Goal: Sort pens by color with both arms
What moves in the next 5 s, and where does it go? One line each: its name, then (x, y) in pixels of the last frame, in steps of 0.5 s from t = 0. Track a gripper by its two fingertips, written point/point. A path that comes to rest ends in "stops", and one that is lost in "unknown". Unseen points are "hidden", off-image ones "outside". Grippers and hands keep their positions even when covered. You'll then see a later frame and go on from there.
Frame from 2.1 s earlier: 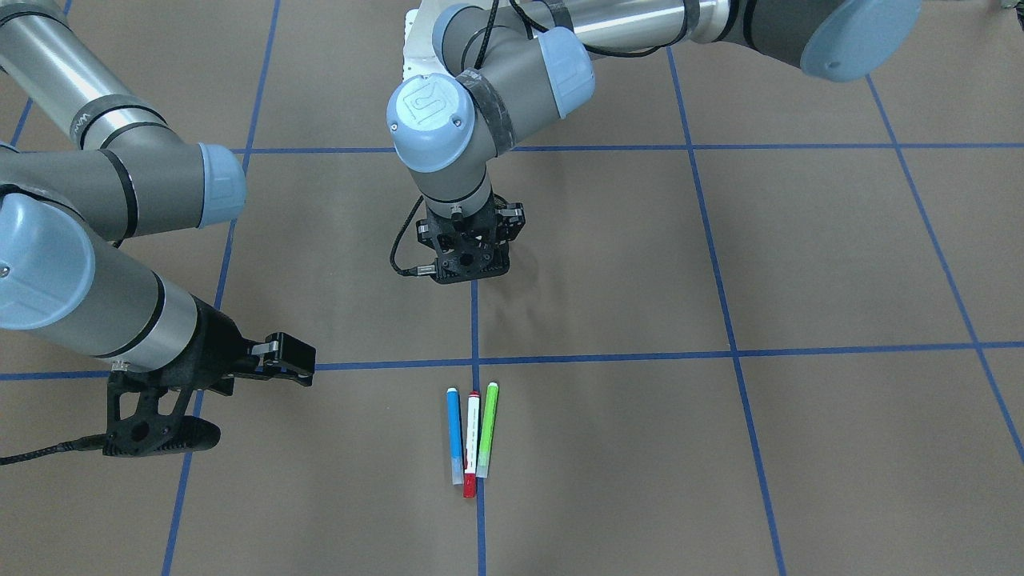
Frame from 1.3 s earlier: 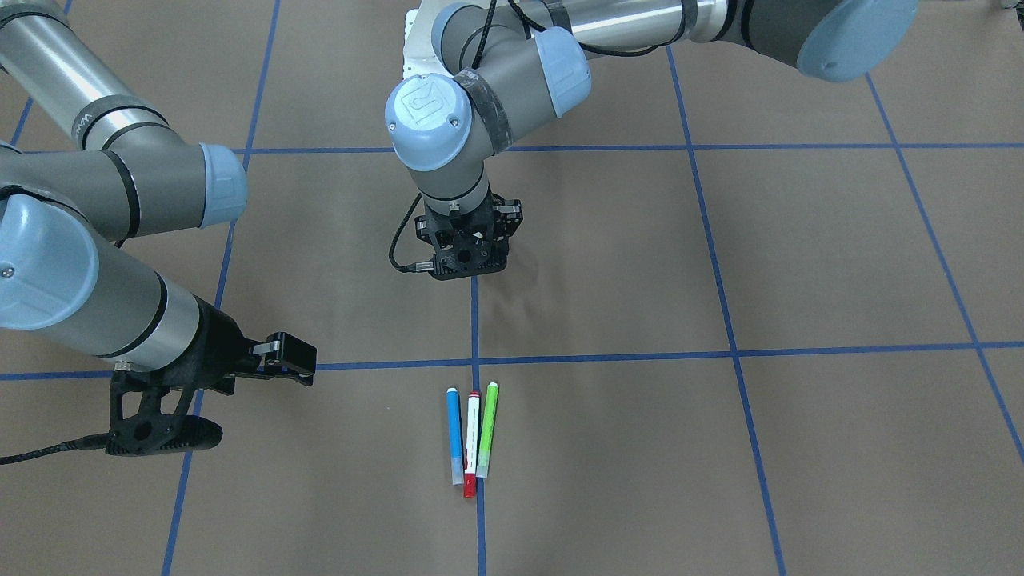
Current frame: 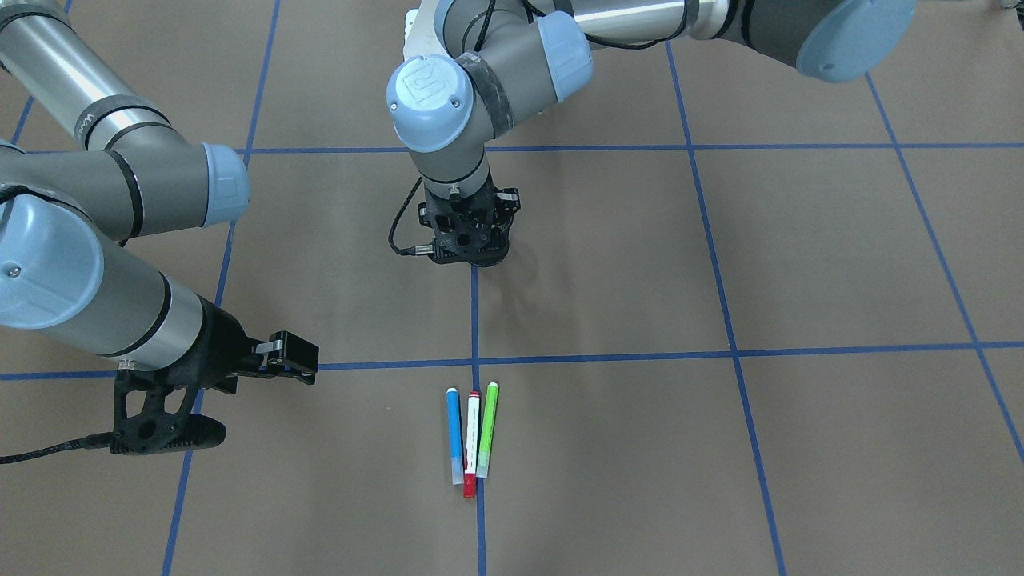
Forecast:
yellow highlighter pen: hidden hidden hidden (516, 263) (533, 365) (550, 467) (543, 486) (530, 463) (526, 453) stops
robot's left gripper: (484, 232)/(473, 233) (489, 203)/(477, 204) (506, 196)/(492, 196) (533, 260)/(519, 259) (551, 370)/(536, 368) (581, 476)/(567, 475) (566, 471)/(553, 471) (550, 444)/(539, 444) (555, 437)/(522, 435) (559, 430)/(507, 425) (570, 426)/(507, 419)

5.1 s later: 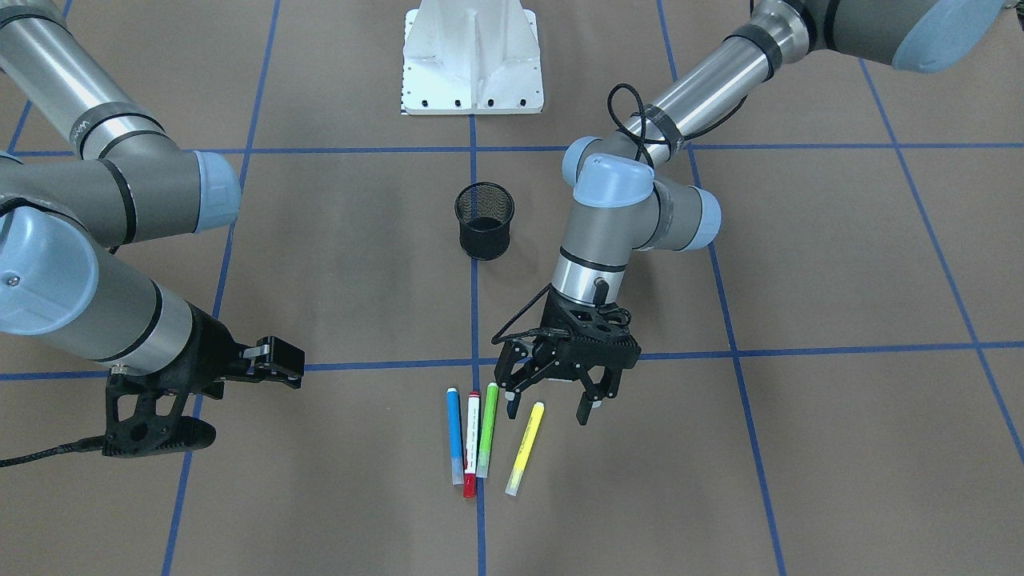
robot's left gripper: (576, 422)/(512, 416) (641, 381)/(573, 373) (767, 341)/(693, 328) (973, 338)/(890, 319) outside outside outside stops
robot's right gripper: (298, 382)/(226, 393) (288, 378)/(215, 390) (203, 364)/(127, 376) (35, 352)/outside outside outside outside stops

